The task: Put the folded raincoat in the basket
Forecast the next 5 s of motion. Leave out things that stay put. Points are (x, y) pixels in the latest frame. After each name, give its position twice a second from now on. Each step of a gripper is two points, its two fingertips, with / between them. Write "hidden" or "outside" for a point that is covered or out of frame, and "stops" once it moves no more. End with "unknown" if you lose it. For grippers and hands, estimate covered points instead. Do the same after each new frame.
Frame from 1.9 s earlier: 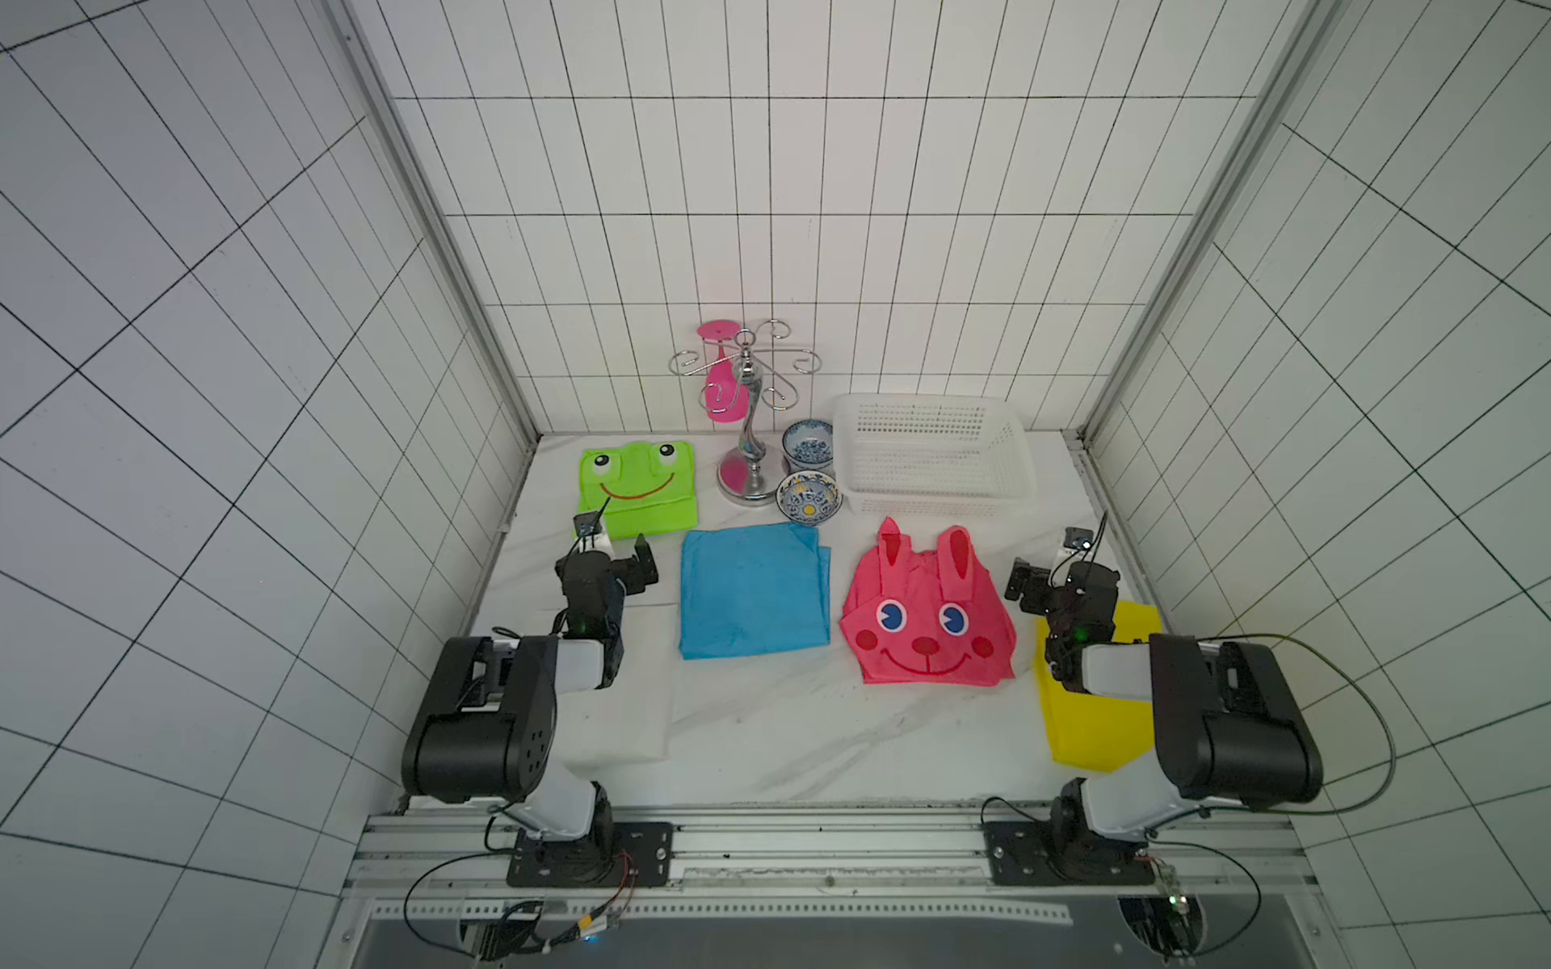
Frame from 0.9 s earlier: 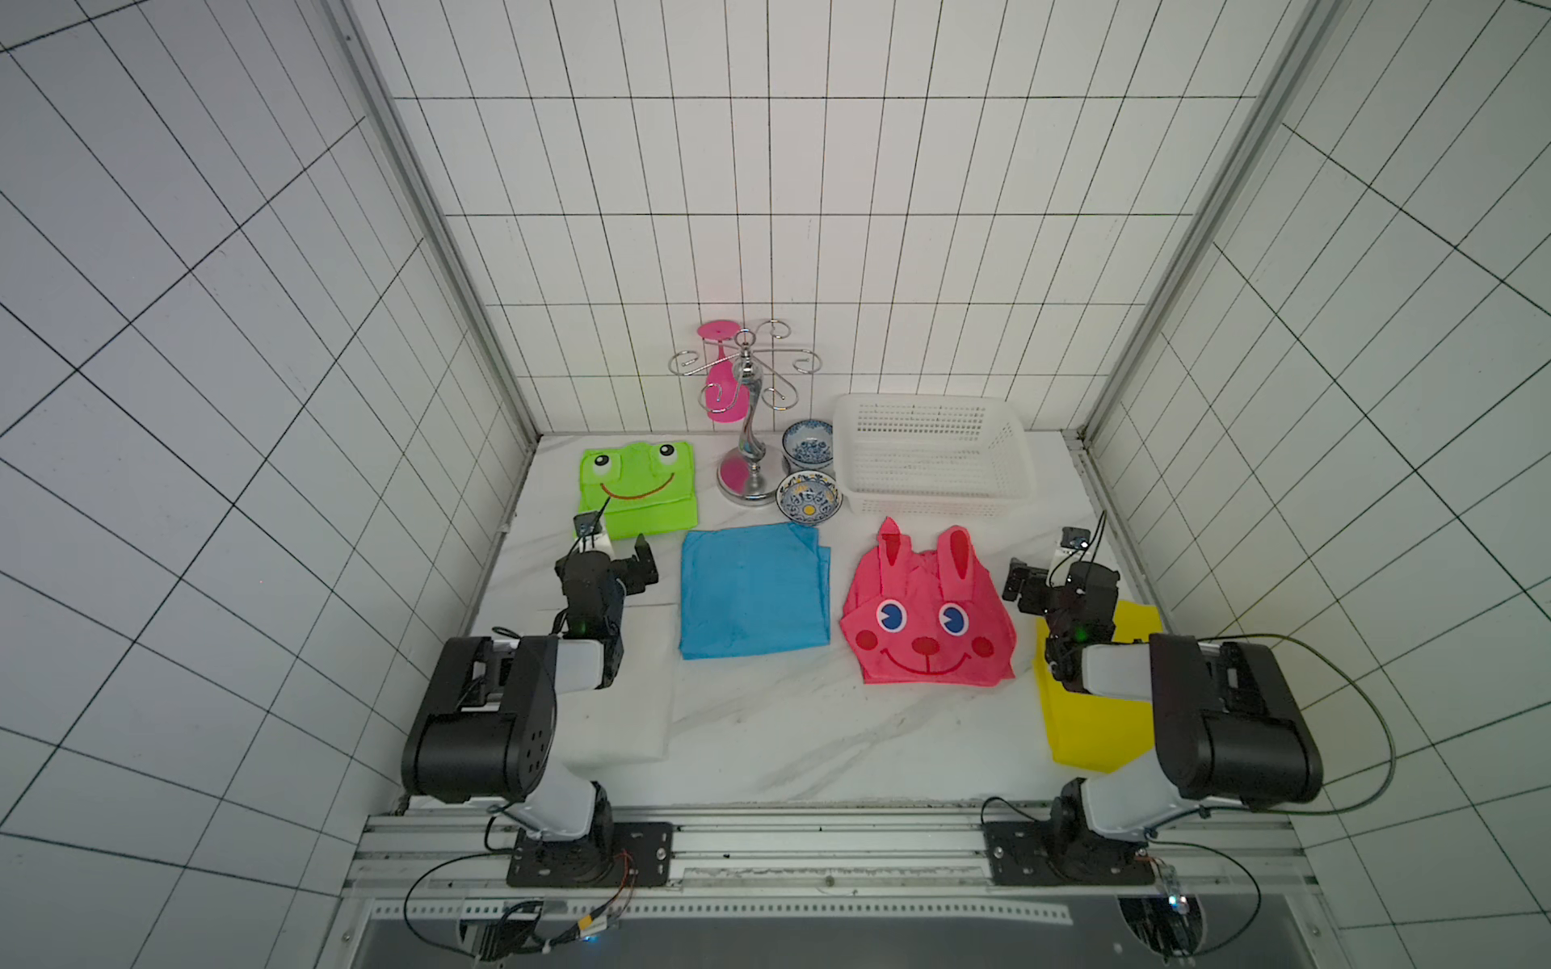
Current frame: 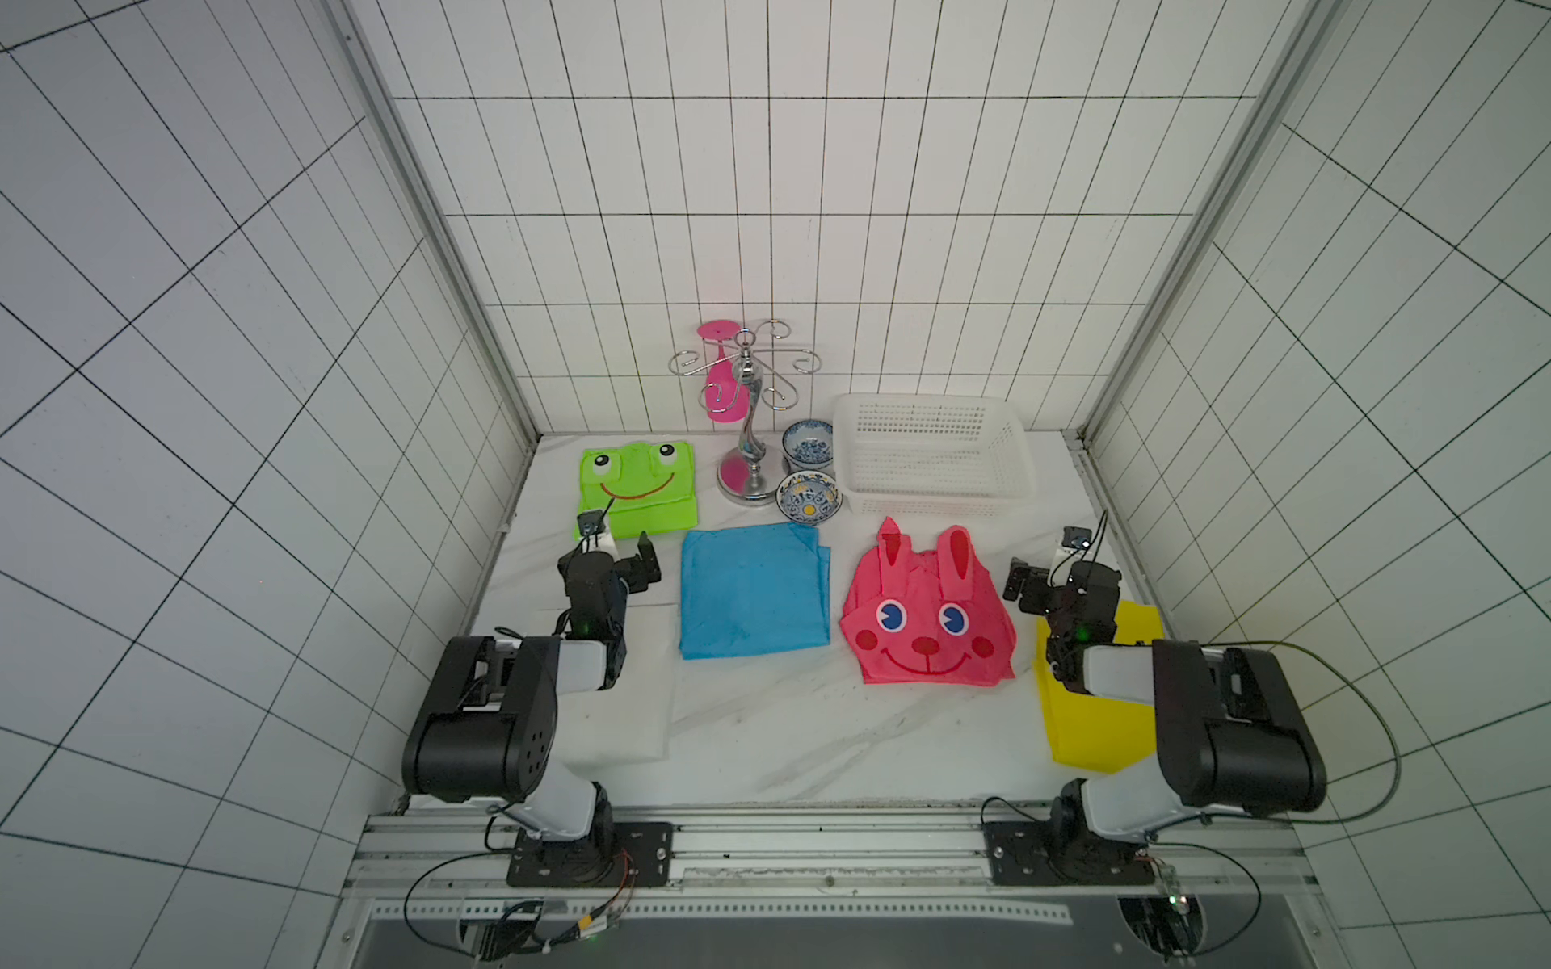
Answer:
robot's left gripper: (585, 547)/(642, 536) (601, 488)/(662, 493) (711, 584)/(748, 628) (823, 639)/(826, 705) (871, 631)/(874, 687) (874, 657)/(874, 658) (878, 629)/(878, 631) (870, 626)/(871, 627) (863, 611)/(873, 667) (910, 613)/(923, 678) (920, 592)/(933, 624)
robot's right gripper: (1017, 560)/(1074, 570) (1092, 504)/(1154, 540) (1004, 620)/(1043, 661) (1006, 664)/(1029, 702) (1005, 654)/(1024, 691) (999, 651)/(1016, 688) (991, 652)/(1012, 701) (972, 611)/(975, 666) (967, 620)/(967, 621) stops

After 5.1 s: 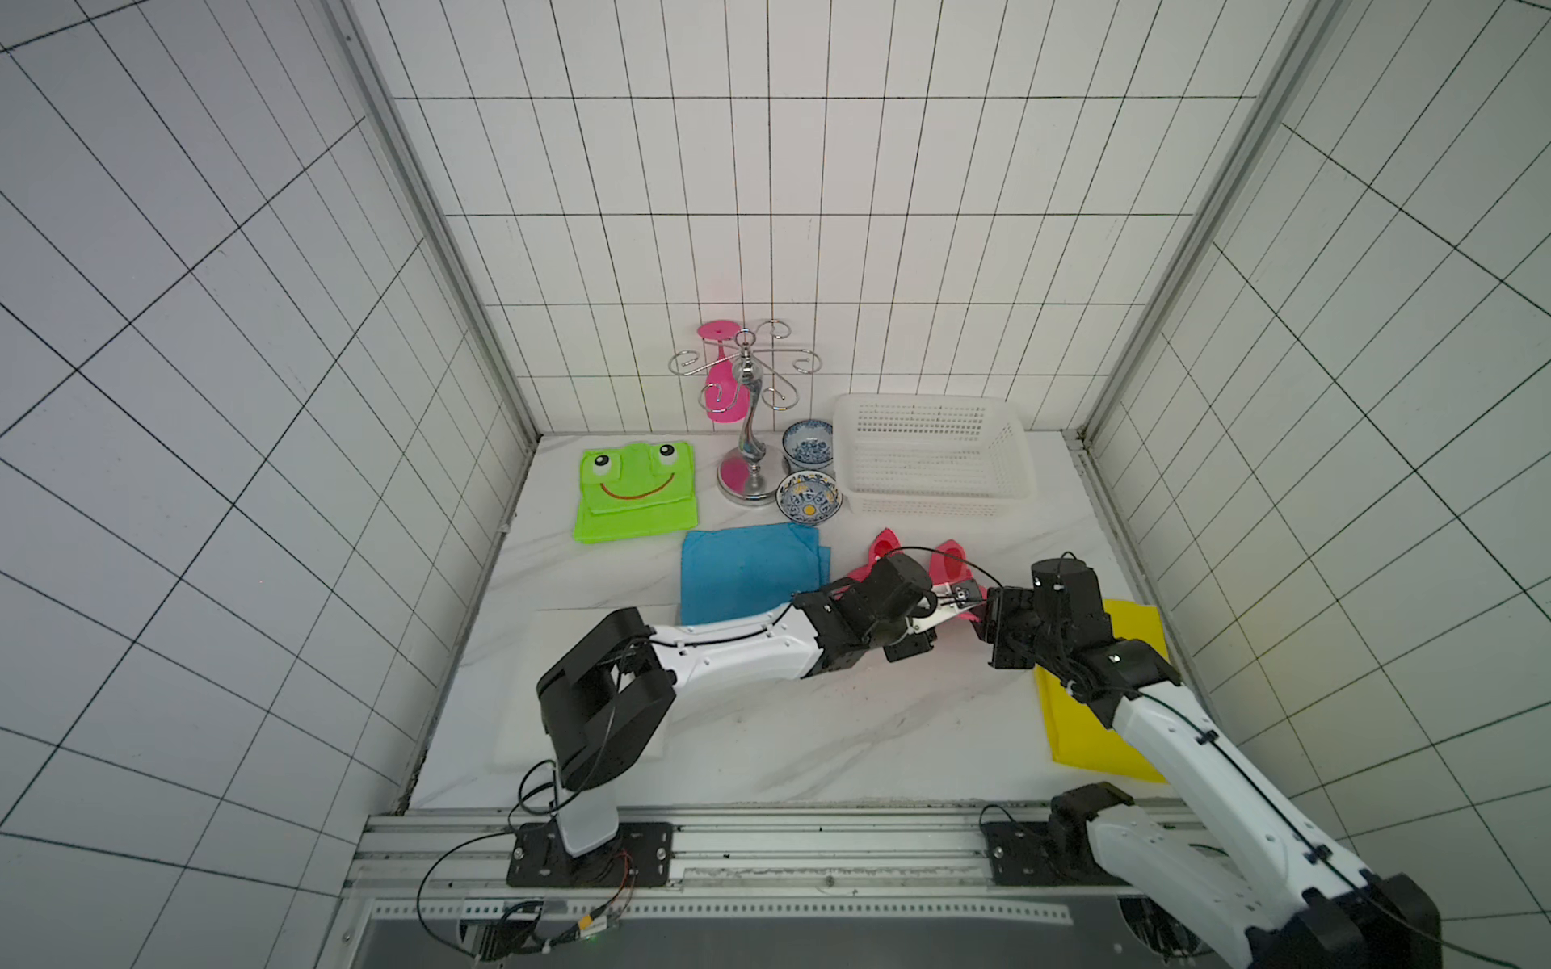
pink bunny raincoat: (911, 594) (831, 559) (752, 525) (689, 522) (666, 542) (669, 562) (670, 577) (662, 592) (667, 601) (691, 595) (735, 537)
white plastic basket: (933, 451) (933, 451) (933, 451) (934, 454) (935, 464) (935, 468) (935, 468) (937, 471) (940, 500) (940, 539) (941, 548)
robot's left gripper: (927, 603)/(930, 611) (886, 556)/(887, 559) (763, 480)/(764, 483) (670, 482)/(672, 484) (655, 504)/(657, 506) (668, 525)/(670, 528) (670, 540)/(673, 543) (665, 555)/(668, 557) (669, 562)/(671, 564) (685, 566)/(687, 569) (732, 512)/(733, 515)
robot's right gripper: (967, 610)/(967, 612) (998, 580)/(999, 630) (1001, 526)/(1020, 577) (997, 483)/(1017, 527) (989, 511)/(1003, 537) (1018, 566)/(1032, 583) (1038, 538)/(1067, 567) (1029, 525)/(1049, 538) (1043, 550)/(1053, 554) (1049, 607)/(1060, 610) (1054, 569)/(1093, 585)

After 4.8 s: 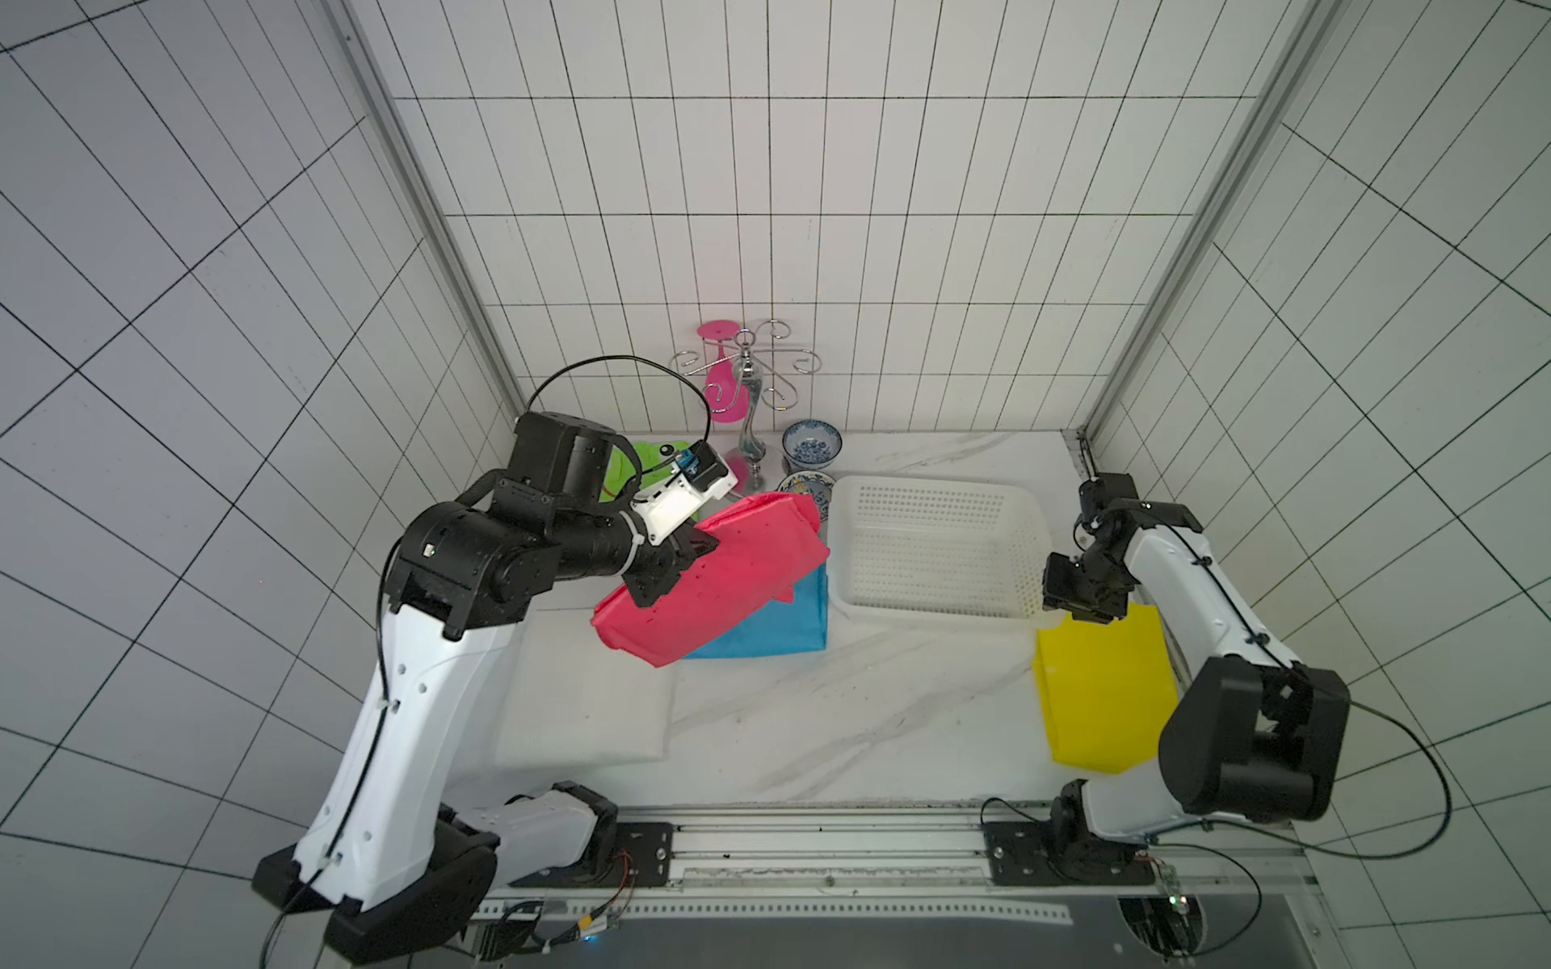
pink bunny raincoat: (713, 577) (768, 477) (849, 466) (919, 453) (919, 466) (919, 479) (916, 488) (917, 499) (920, 528) (921, 551) (925, 556)
robot's left gripper: (712, 541)/(714, 544) (768, 448)/(770, 451) (860, 426)/(862, 429) (919, 427)/(920, 430) (942, 428)/(943, 430) (936, 481)/(936, 483) (937, 509)/(937, 512) (922, 521)/(921, 546) (858, 521)/(865, 575) (728, 551)/(751, 593) (666, 592)/(697, 622)
robot's right gripper: (1046, 606)/(1075, 616) (983, 534)/(1001, 548) (906, 506)/(907, 511) (931, 489)/(931, 490) (964, 447)/(962, 455) (1037, 462)/(1030, 489) (988, 483)/(980, 528) (968, 522)/(968, 524) (971, 543)/(972, 544) (967, 578)/(970, 591) (988, 583)/(989, 584)

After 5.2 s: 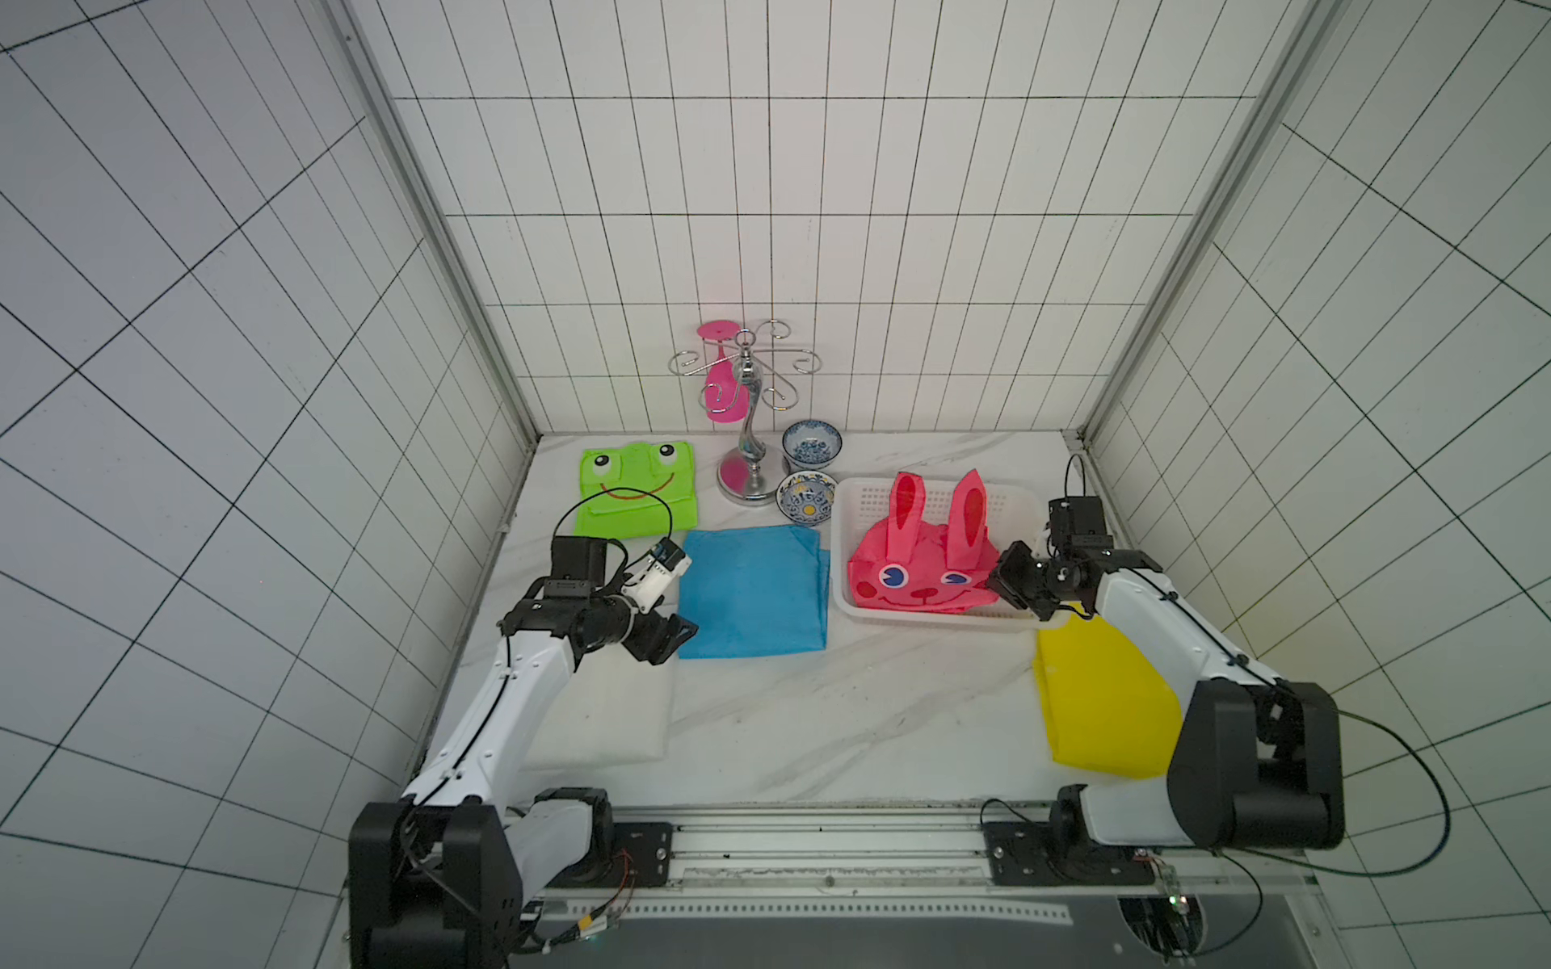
robot's left gripper: (662, 600)/(694, 629) (656, 604)/(691, 628) (637, 596)/(677, 614) stops
robot's right gripper: (987, 582)/(988, 584) (1004, 562)/(1025, 570) (965, 610)/(984, 611) (956, 617)/(970, 617) (969, 606)/(985, 605) (922, 587)/(939, 587) (899, 617)/(913, 616) (930, 587)/(949, 585) (965, 614)/(983, 614) (976, 614)/(992, 612) (966, 579)/(990, 579)

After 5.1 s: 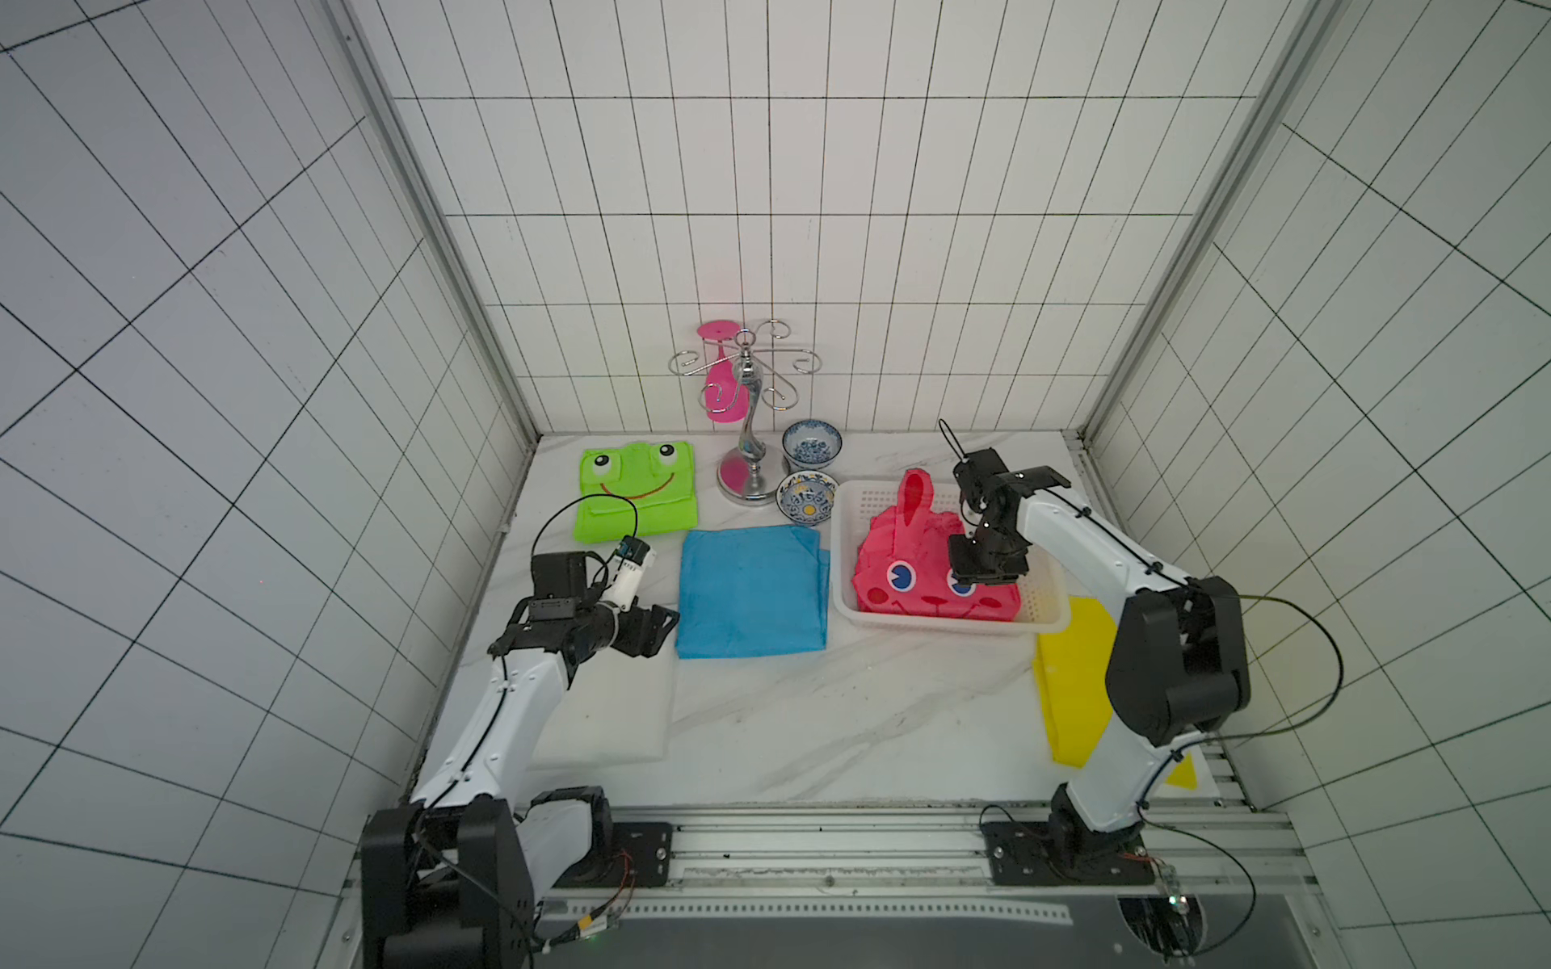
blue folded raincoat: (754, 591) (754, 591) (754, 591) (754, 591) (754, 591) (753, 591) (751, 591) (759, 635) (767, 675) (770, 681) (775, 689)
robot's left gripper: (637, 601)/(676, 617) (637, 603)/(676, 619) (637, 604)/(676, 620) (639, 606)/(677, 622) (643, 609)/(682, 624) (633, 607)/(673, 615) (625, 608)/(667, 614) (635, 599)/(674, 606) (705, 597)/(734, 625) (738, 607)/(761, 641) (757, 619)/(773, 653)
robot's right gripper: (962, 582)/(986, 581) (951, 607)/(966, 606) (954, 623)/(964, 622) (963, 600)/(982, 597) (870, 587)/(887, 568) (822, 660)/(820, 632) (803, 638)/(800, 613) (815, 680)/(814, 679) (848, 729)/(840, 708) (841, 728)/(851, 675) (850, 662)/(884, 661)

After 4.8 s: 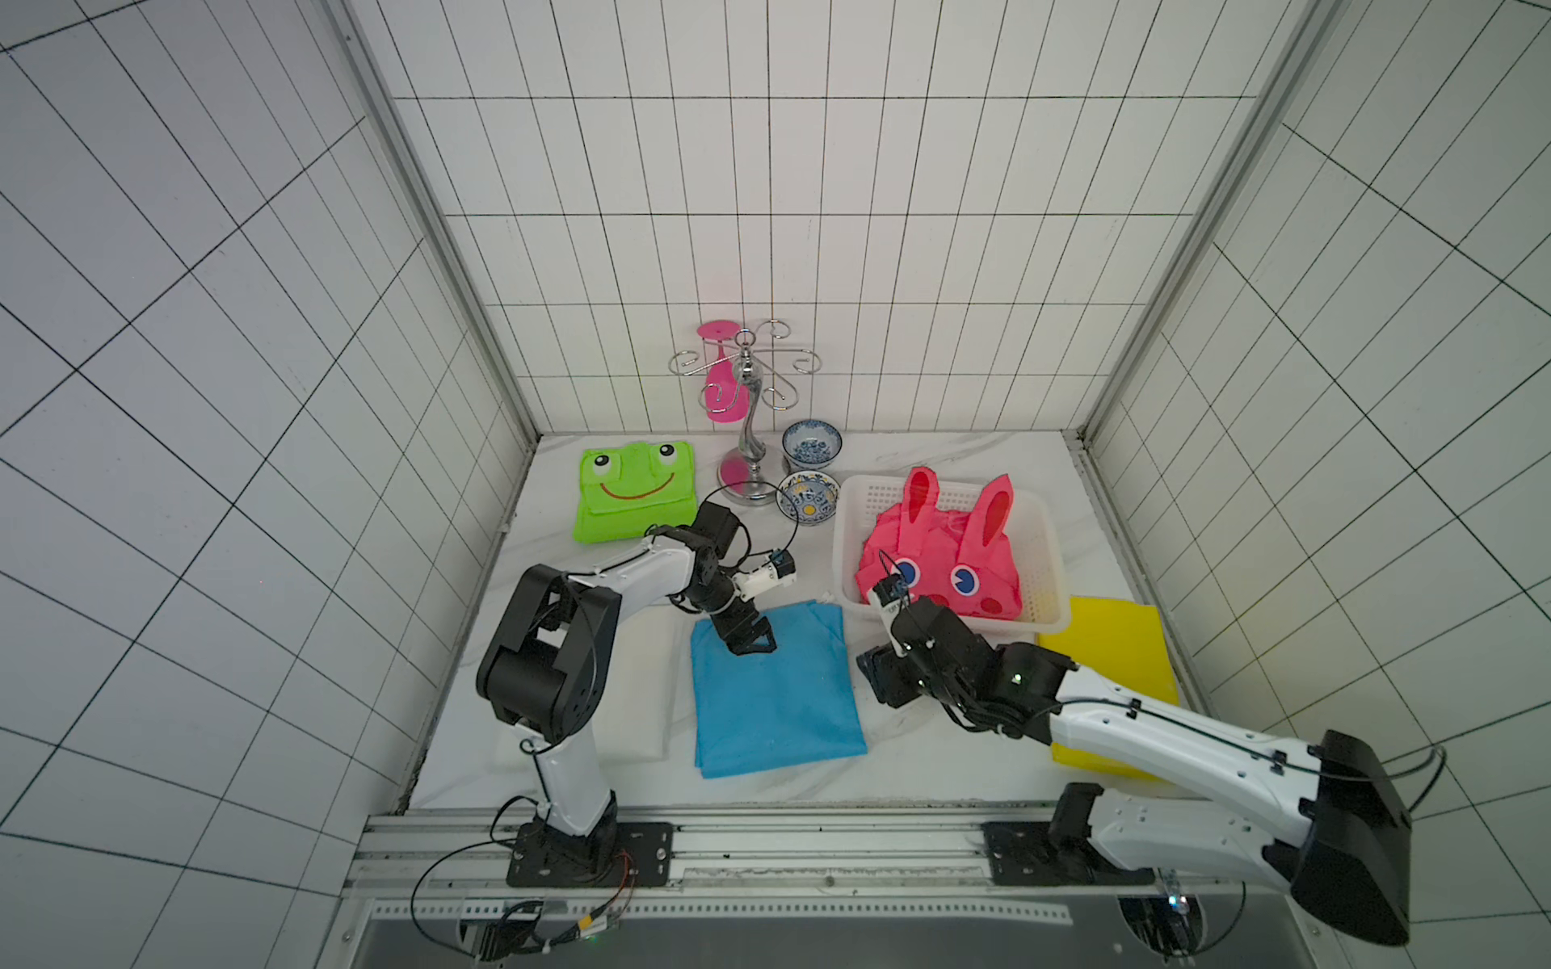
blue folded raincoat: (775, 688) (775, 690) (768, 690) (763, 695) (760, 698) (765, 697) (779, 691) (800, 688) (812, 676) (790, 678) (719, 588)
robot's left gripper: (753, 614)/(772, 649) (740, 602)/(758, 636) (750, 613)/(765, 651) (755, 632)/(762, 661) (755, 654)/(756, 658) (748, 647)/(748, 652) (753, 645)/(752, 651) (751, 611)/(743, 668) (765, 632)/(756, 688) (757, 650)/(756, 652) (684, 566)/(685, 568)
robot's right gripper: (857, 664)/(889, 648) (834, 680)/(867, 690) (824, 687)/(840, 694) (821, 693)/(836, 699) (822, 692)/(846, 697) (822, 666)/(855, 653) (805, 662)/(812, 656) (822, 669)/(823, 667) (832, 660)/(832, 657) (828, 667)/(832, 639) (867, 597)/(900, 568)

